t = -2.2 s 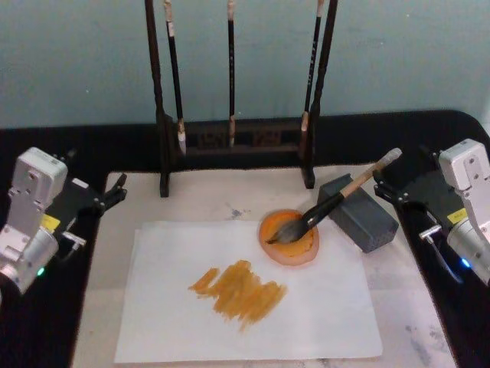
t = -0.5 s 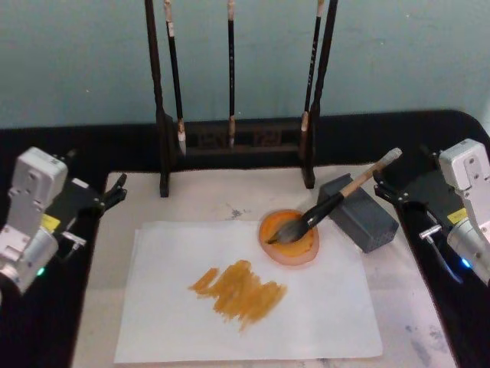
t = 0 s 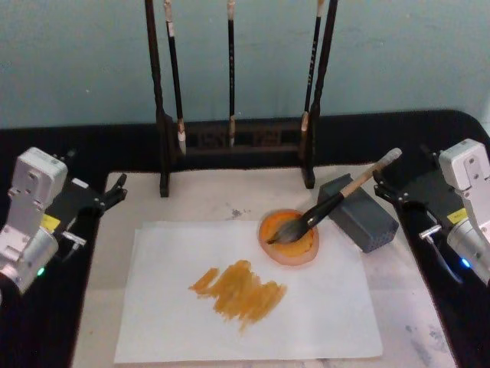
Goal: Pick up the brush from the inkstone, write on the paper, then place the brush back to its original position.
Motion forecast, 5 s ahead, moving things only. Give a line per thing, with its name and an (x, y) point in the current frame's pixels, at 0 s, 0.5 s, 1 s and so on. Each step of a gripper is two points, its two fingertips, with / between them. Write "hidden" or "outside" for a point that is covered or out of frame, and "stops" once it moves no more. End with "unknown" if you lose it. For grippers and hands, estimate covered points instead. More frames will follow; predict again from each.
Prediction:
robot's right gripper: (375, 171)/(420, 145) (375, 171)/(420, 145) (383, 169)/(429, 148) (404, 167)/(442, 169) (420, 170)/(437, 192) (397, 155)/(410, 177) (379, 147)/(391, 170) (378, 144)/(390, 168) (379, 147)/(388, 164) (383, 154)/(386, 159) (384, 154)/(386, 159)

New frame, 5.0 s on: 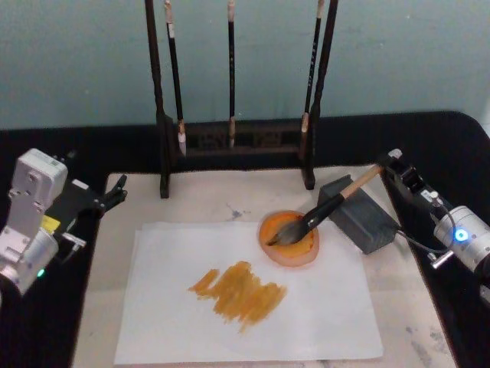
large calligraphy brush with wooden handle: (331, 201) (330, 196) (330, 181) (327, 170) (309, 175) (296, 195) (292, 206) (293, 208) (293, 206) (292, 204) (275, 217)
robot's right gripper: (384, 154)/(386, 159) (384, 154)/(386, 159) (381, 129)/(383, 133) (366, 103)/(371, 104) (323, 104)/(330, 102) (299, 126)/(306, 121) (290, 140)/(297, 134) (294, 139)/(301, 134) (293, 139)/(301, 134) (288, 135)/(295, 129) (267, 151)/(274, 144)

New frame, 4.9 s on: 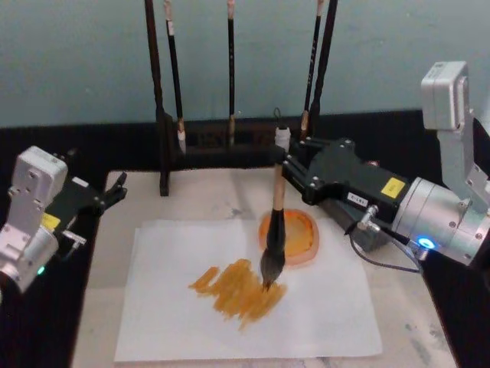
large calligraphy brush with wooden handle: (277, 211) (267, 241) (278, 241) (295, 229) (286, 219) (265, 232) (280, 240) (299, 229) (308, 218) (285, 214) (276, 229)
robot's right gripper: (272, 145)/(279, 138) (255, 180)/(262, 172) (273, 179)/(280, 172) (292, 167)/(299, 161) (282, 154)/(289, 147) (260, 167)/(267, 159) (279, 173)/(286, 166) (304, 168)/(311, 162) (313, 152)/(320, 146) (280, 152)/(288, 145) (270, 171)/(277, 164)

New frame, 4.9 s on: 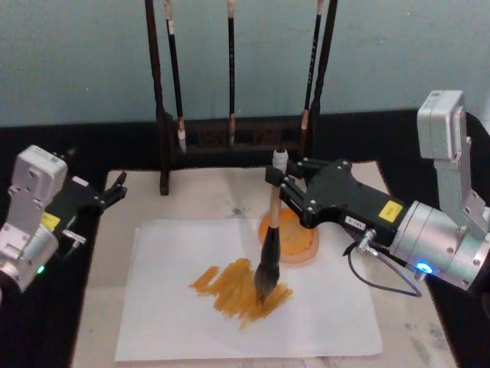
large calligraphy brush with wooden handle: (273, 228) (286, 229) (298, 230) (311, 231) (315, 200) (319, 169) (327, 151) (335, 153) (337, 151) (344, 150) (342, 173)
robot's right gripper: (269, 168)/(276, 160) (282, 176)/(289, 169) (304, 176)/(311, 169) (311, 168)/(318, 161) (304, 136)/(311, 130) (326, 89)/(334, 84) (370, 82)/(376, 82) (376, 87)/(382, 87) (379, 84)/(385, 84) (398, 81)/(402, 84) (390, 118)/(393, 121)

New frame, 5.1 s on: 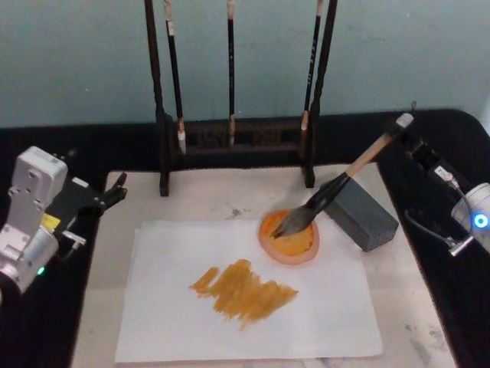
large calligraphy brush with wooden handle: (341, 179) (339, 185) (333, 189) (330, 192) stops
robot's right gripper: (391, 123)/(395, 126) (390, 131)/(393, 135) (382, 135)/(384, 140) (382, 140)/(385, 145) (383, 144)/(385, 148) (384, 144)/(386, 149) (384, 145)/(386, 149) (381, 139)/(387, 152) (378, 134)/(390, 157) (392, 133)/(402, 161) (413, 127)/(438, 147)

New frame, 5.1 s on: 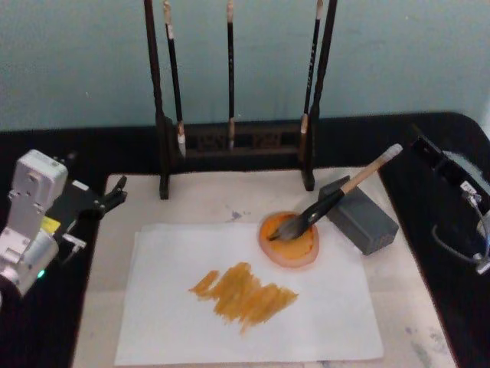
robot's right gripper: (412, 124)/(443, 138) (371, 134)/(417, 123) (348, 169)/(393, 151) (347, 193)/(391, 177) stops

